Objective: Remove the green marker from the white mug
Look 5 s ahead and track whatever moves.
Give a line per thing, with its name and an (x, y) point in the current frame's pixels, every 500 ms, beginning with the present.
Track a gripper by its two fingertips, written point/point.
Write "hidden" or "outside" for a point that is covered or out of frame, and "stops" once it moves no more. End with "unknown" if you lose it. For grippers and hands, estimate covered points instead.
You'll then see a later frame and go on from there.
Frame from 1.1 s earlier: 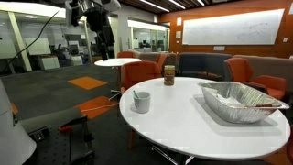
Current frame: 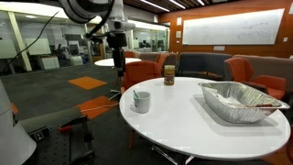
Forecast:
green marker: (139, 99) (139, 99) (139, 99) (139, 99) (140, 99) (140, 99) (140, 99) (140, 99) (151, 93) (162, 88) (169, 95)
gripper: (122, 76)/(124, 72) (131, 86)/(137, 79) (136, 90)/(142, 86) (138, 95)/(144, 91) (139, 97)/(144, 93) (139, 96)/(144, 93) (137, 99)/(141, 97) (139, 99)/(140, 98) (143, 88)/(145, 87) (158, 86)/(159, 85) (163, 94)/(165, 93)

